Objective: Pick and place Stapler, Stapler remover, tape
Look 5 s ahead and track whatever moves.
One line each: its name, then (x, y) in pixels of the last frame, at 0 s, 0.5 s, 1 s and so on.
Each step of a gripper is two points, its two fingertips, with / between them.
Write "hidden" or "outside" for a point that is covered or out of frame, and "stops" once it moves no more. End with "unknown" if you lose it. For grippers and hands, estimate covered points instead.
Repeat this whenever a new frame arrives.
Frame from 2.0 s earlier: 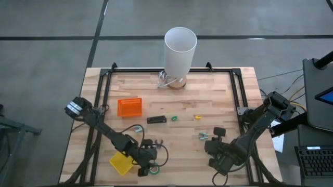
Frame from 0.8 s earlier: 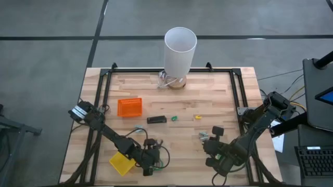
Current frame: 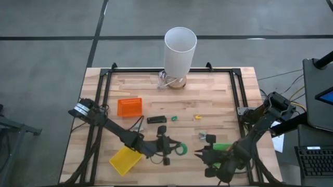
green tape roll: (181, 149) (186, 148) (187, 151) (186, 151) (187, 150) (195, 149) (215, 151) (217, 152) hidden hidden hidden
robot's left gripper: (181, 143)/(181, 145) (186, 142)/(186, 144) (187, 144)/(187, 146) (187, 143)/(188, 146) (187, 141)/(187, 146) (185, 134)/(187, 142) (184, 134)/(186, 143) (184, 135)/(186, 144) stops
robot's right gripper: (195, 154)/(195, 152) (191, 156)/(192, 149) (186, 163)/(186, 155) (186, 159)/(186, 157) (186, 158)/(186, 156) (195, 155)/(195, 154) (217, 159)/(218, 157) (221, 160)/(222, 159) (222, 161)/(222, 159) (221, 162)/(222, 158) (211, 154)/(212, 150)

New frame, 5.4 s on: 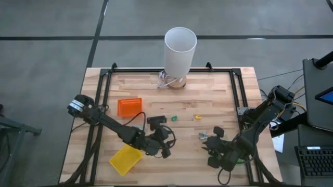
robot's left gripper: (173, 131)/(176, 138) (162, 134)/(166, 140) (152, 136)/(156, 140) (152, 139)/(157, 143) (154, 140)/(157, 143) (155, 140)/(156, 141) (157, 136)/(157, 136) (141, 117)/(141, 117) (129, 107)/(129, 108) (128, 107)/(128, 108) (127, 104)/(131, 106)
robot's right gripper: (202, 147)/(203, 144) (197, 143)/(197, 140) stops

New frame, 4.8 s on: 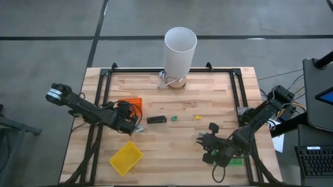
robot's left gripper: (127, 106)/(129, 107) (131, 102)/(135, 105) (137, 101)/(141, 104) (147, 108)/(151, 111) (154, 115)/(158, 119) (159, 121)/(162, 126) (162, 124)/(165, 128) stops
robot's right gripper: (196, 141)/(197, 140) (196, 141)/(197, 139) (196, 141)/(197, 140) (196, 141)/(196, 140) (196, 142)/(196, 141) (199, 151)/(199, 149) (200, 149)/(200, 146) (202, 142)/(202, 138) (202, 140)/(202, 136) (202, 141)/(202, 138) (201, 140)/(201, 140)

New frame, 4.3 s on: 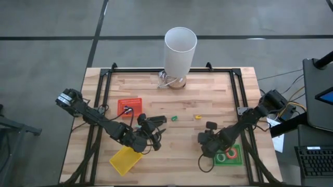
teal staple remover: hidden hidden hidden (189, 142) (184, 142) (180, 142) (179, 141) (179, 141) (178, 140) (167, 132) (148, 119)
robot's left gripper: (163, 124)/(165, 129) (162, 124)/(165, 129) (162, 124)/(165, 129) (161, 124)/(164, 129) (169, 130)/(171, 136) (174, 137)/(175, 142) (175, 136)/(176, 142) (176, 139)/(176, 140) (176, 138)/(176, 138) (170, 131)/(170, 131) (146, 117)/(146, 117)
robot's right gripper: (202, 141)/(203, 137) (202, 140)/(202, 139) (198, 142)/(198, 142) (188, 147)/(188, 147) (181, 147)/(181, 147) (180, 145)/(180, 145) (179, 146)/(179, 146) (179, 146)/(179, 146) (179, 146)/(179, 146) (180, 146)/(180, 142) (181, 146)/(182, 138)

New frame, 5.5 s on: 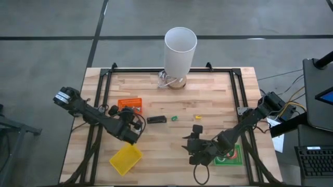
robot's left gripper: (132, 110)/(133, 110) (129, 109)/(130, 109) (138, 105)/(142, 107) (164, 111)/(167, 115) (175, 135)/(175, 140) (174, 148)/(172, 152) (174, 148)/(172, 152) (174, 148)/(172, 152) (173, 149)/(172, 153) (166, 145)/(165, 148) (143, 130)/(144, 134)
robot's right gripper: (182, 145)/(183, 138) (181, 145)/(182, 139) (181, 145)/(182, 138) (181, 134)/(182, 128) (188, 130)/(189, 125) (192, 129)/(192, 125) (197, 127)/(197, 124) (199, 120)/(199, 117) (190, 125)/(190, 121) (188, 132)/(188, 129) (184, 140)/(184, 136)

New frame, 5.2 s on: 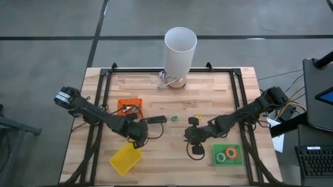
robot's left gripper: (141, 130)/(142, 133) (137, 129)/(138, 132) (137, 131)/(138, 133) (138, 131)/(138, 131) (136, 117)/(136, 117) (131, 109)/(131, 109) (138, 108)/(140, 112) (178, 120)/(179, 126) (179, 129)/(179, 135) stops
robot's right gripper: (184, 141)/(184, 137) (184, 141)/(184, 137) (184, 141)/(184, 137) (184, 141)/(184, 137) (184, 140)/(184, 137) (186, 140)/(185, 137) (186, 137)/(186, 133) (193, 127)/(194, 121) (197, 120)/(199, 113) (198, 121)/(198, 114) (199, 121)/(199, 117)

